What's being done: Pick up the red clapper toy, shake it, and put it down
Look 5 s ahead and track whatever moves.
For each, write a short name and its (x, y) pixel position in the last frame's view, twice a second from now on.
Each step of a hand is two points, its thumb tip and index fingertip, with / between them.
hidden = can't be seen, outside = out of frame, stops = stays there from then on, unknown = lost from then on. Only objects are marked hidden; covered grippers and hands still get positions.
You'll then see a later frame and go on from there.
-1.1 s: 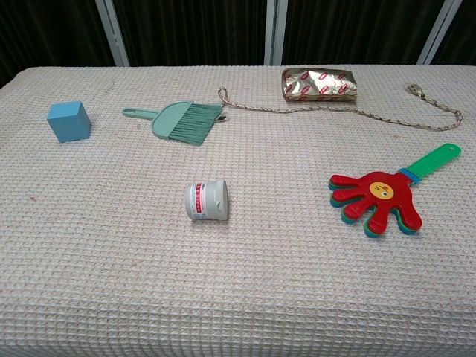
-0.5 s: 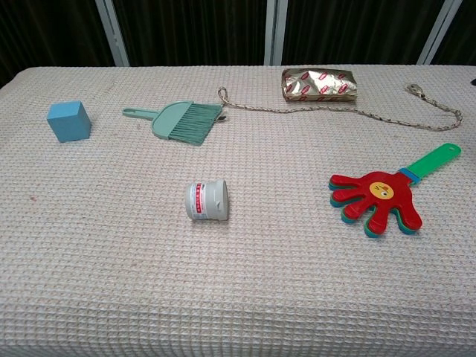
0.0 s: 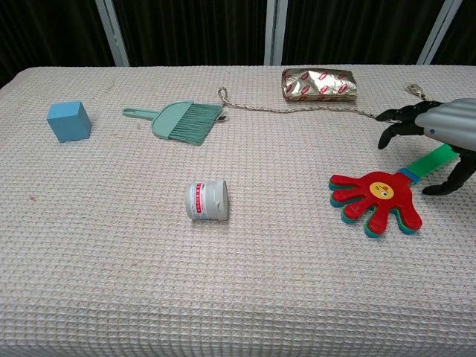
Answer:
red hand-shaped clapper toy: (390, 191) (388, 191) (385, 188) (371, 165) (372, 107) (387, 71) (375, 88) (407, 65) (442, 45) (383, 101) (374, 68)
black and silver robot hand: (423, 192)/(380, 147) (407, 189)/(381, 166) (404, 188)/(389, 172) (391, 167)/(383, 148) (393, 119)/(394, 100) (407, 90)/(411, 71) (400, 96)/(402, 78) (415, 64)/(420, 52) (435, 39)/(443, 32) (406, 102)/(406, 86) (400, 79)/(402, 60)

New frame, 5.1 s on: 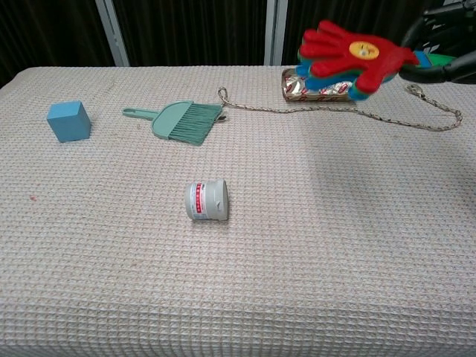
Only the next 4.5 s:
red hand-shaped clapper toy: (374, 59) hidden (393, 72) (394, 52) hidden hidden (386, 109) (378, 137) (368, 165) (367, 167)
black and silver robot hand: (400, 71)/(402, 52) outside (422, 77)/(423, 58) (420, 63)/(424, 43) outside outside (414, 106)/(411, 87) (414, 134)/(410, 90) (417, 158)/(410, 77) outside

